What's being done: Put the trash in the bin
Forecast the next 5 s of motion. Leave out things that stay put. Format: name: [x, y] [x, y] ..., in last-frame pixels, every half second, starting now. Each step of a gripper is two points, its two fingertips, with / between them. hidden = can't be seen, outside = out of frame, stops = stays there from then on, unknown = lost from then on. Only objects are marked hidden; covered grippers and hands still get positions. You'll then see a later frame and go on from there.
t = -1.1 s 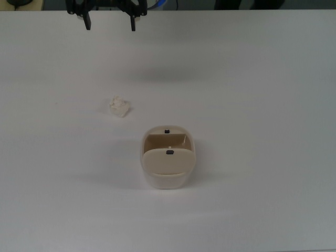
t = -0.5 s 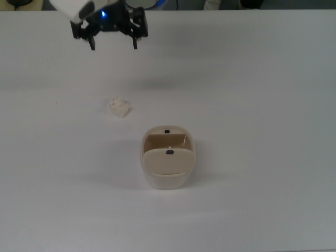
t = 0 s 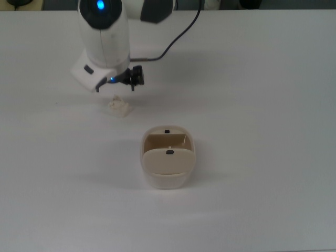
crumpled white paper ball: [120, 107] [119, 109] [117, 113] [128, 120] [157, 137] hidden hidden hidden hidden hidden hidden
gripper: [100, 89]/[132, 88] [101, 104]/[127, 102] [106, 108]/[119, 107] [115, 119]/[130, 118] [149, 140]/[166, 137] [142, 135]/[177, 131] [113, 101]/[151, 100] [97, 62]/[136, 63] [84, 47]/[124, 48] [72, 37]/[113, 40] [70, 33]/[112, 36]

